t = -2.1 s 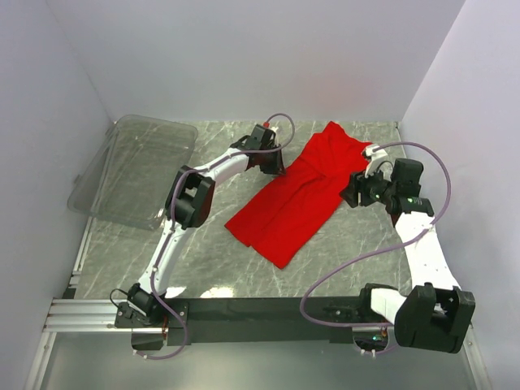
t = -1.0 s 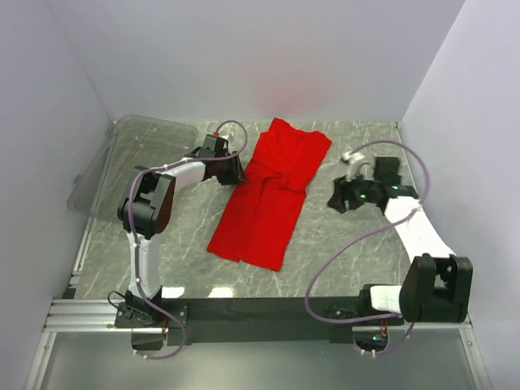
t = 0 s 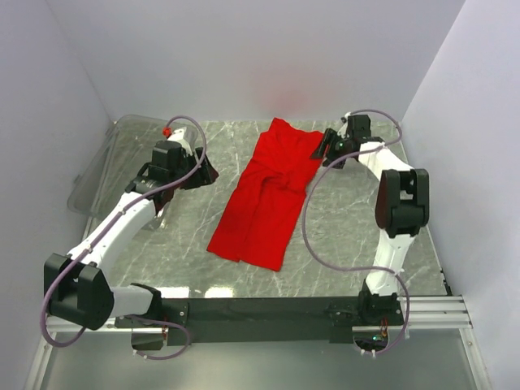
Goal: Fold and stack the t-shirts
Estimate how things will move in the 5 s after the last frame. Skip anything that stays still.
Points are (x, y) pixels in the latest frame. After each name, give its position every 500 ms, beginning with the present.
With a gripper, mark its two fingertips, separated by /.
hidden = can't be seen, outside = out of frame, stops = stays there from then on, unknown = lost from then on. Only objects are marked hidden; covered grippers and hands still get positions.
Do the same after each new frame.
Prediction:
red t-shirt: (269, 195) (269, 195) (271, 193) (273, 191) (273, 191) (273, 191) (273, 191) (273, 191) (273, 191) (275, 187) (278, 181)
robot's left gripper: (200, 177)/(217, 174) (200, 184)/(217, 180) (200, 186)/(216, 182) (202, 182)/(219, 177) (207, 208)/(223, 204) (206, 229)/(222, 224) (210, 248)/(224, 244) (214, 249)/(225, 245) (221, 244)/(222, 244) (225, 238)/(225, 238) (233, 217)/(233, 217)
robot's right gripper: (310, 158)/(321, 165) (314, 161)/(322, 167) (315, 155)/(316, 155) (318, 144)/(326, 148) (306, 205)/(312, 199) (299, 259)/(292, 239) (284, 268)/(275, 252) (287, 271)/(279, 257) (281, 265)/(281, 265) (282, 257)/(282, 257) (287, 241)/(287, 241)

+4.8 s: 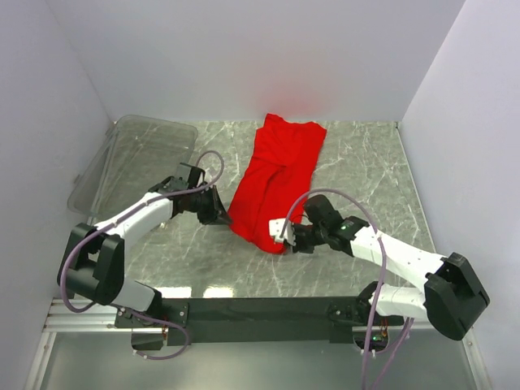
red t-shirt: (277, 184) (279, 176) (279, 173) (279, 173) (279, 173) (279, 173) (279, 173) (279, 173) (277, 180) (275, 189) (275, 191)
robot's left gripper: (231, 222)/(231, 222) (242, 200)/(242, 200) (249, 186)/(249, 186) (252, 181)/(252, 181) (252, 180)/(252, 180) (251, 181)/(251, 181) (251, 181)/(251, 181) (250, 183)/(250, 183) (234, 222)/(234, 222) (227, 245)/(227, 245) (227, 248)/(227, 248)
robot's right gripper: (285, 246)/(285, 246) (290, 219)/(290, 219) (294, 208)/(294, 208) (295, 202)/(295, 202) (295, 200)/(295, 200) (290, 199)/(290, 199) (293, 202)/(293, 202) (292, 202)/(292, 202) (284, 236)/(284, 236) (285, 260)/(283, 250) (276, 245)/(276, 245)

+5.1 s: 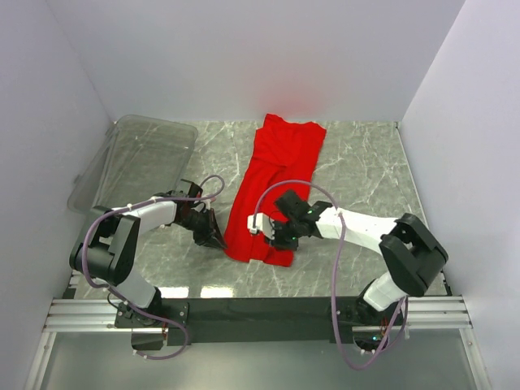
red t-shirt: (275, 191) (275, 191) (275, 191) (275, 191) (275, 189) (279, 180) (280, 175) (280, 172) (280, 170) stops
robot's left gripper: (227, 247)/(227, 247) (227, 247)/(227, 247) (227, 247)/(227, 247) (227, 247)/(227, 247) (227, 246)/(227, 246) (238, 218)/(238, 218) (249, 183)/(249, 183) (251, 180)/(251, 180) (254, 170)/(254, 170) (255, 164)/(255, 164) (255, 165)/(255, 165)
robot's right gripper: (276, 250)/(276, 250) (255, 255)/(255, 253) (273, 269)/(271, 255) (271, 264)/(271, 256) (273, 256)/(273, 256) (277, 234)/(277, 234) (283, 211)/(283, 211) (284, 203)/(284, 203) (289, 192)/(289, 192) (291, 181)/(291, 181) (293, 178)/(293, 178)

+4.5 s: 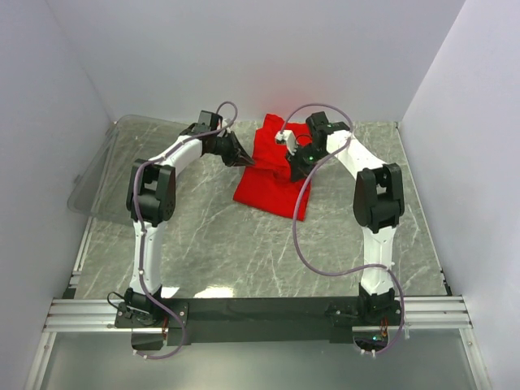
robot's left gripper: (255, 164)/(255, 164) (255, 165)/(255, 165) (255, 164)/(255, 164) (256, 162)/(256, 162) (256, 161)/(256, 161) (247, 155)/(255, 146) (226, 176)/(238, 169) (223, 196)/(236, 189) (231, 197)/(243, 191) (235, 199)/(243, 194) (240, 196)/(241, 196)
robot's right gripper: (291, 181)/(291, 181) (293, 177)/(293, 177) (294, 180)/(294, 180) (295, 174)/(295, 174) (295, 173)/(295, 173) (305, 159)/(309, 155) (306, 204)/(307, 193) (301, 213)/(301, 201) (298, 213)/(299, 201) (300, 215)/(301, 203) (301, 221)/(299, 208)

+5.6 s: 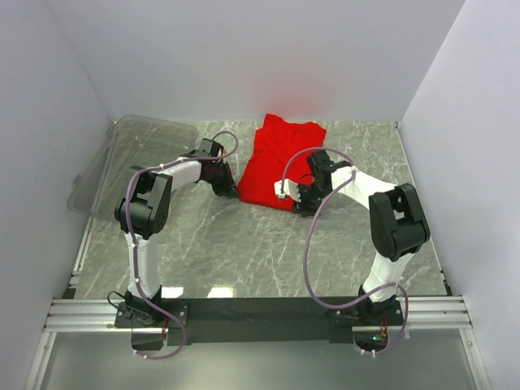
red t-shirt: (280, 165) (280, 166) (280, 167) (279, 172) (278, 178) (277, 175) (277, 172) (278, 170) stops
robot's left gripper: (241, 196)/(241, 196) (241, 196)/(241, 196) (240, 197)/(240, 197) (232, 205)/(232, 205) (241, 177)/(241, 177) (251, 158)/(251, 158) (258, 140)/(258, 140) (259, 137)/(259, 137) (261, 142)/(261, 142) stops
robot's right gripper: (302, 216)/(300, 204) (300, 214)/(299, 208) (299, 207)/(299, 207) (298, 212)/(298, 212) (298, 213)/(298, 213) (301, 186)/(301, 186) (304, 173)/(304, 173) (308, 167)/(308, 167) (311, 165)/(311, 165) stops

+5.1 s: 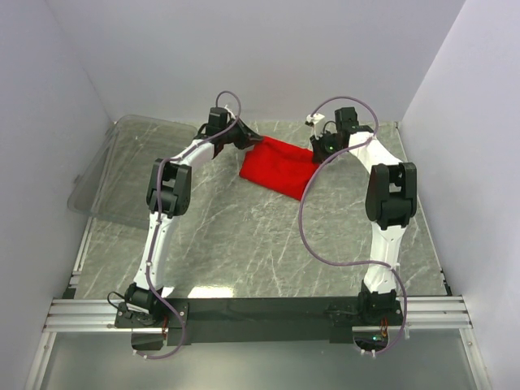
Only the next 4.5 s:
robot's left gripper: (263, 140)/(263, 140) (262, 141)/(265, 137) (254, 127)/(263, 119) (271, 136)/(276, 130) (276, 153)/(282, 145) (273, 143)/(278, 133) (268, 138)/(273, 127) (266, 139)/(271, 129) (262, 126)/(269, 117) (263, 163)/(271, 155)
robot's right gripper: (313, 162)/(313, 162) (313, 162)/(316, 159) (313, 152)/(317, 151) (295, 157)/(295, 157) (292, 162)/(292, 162) (295, 171)/(295, 171) (302, 166)/(302, 166) (317, 160)/(317, 160) (291, 170)/(291, 170) (290, 179)/(290, 179)

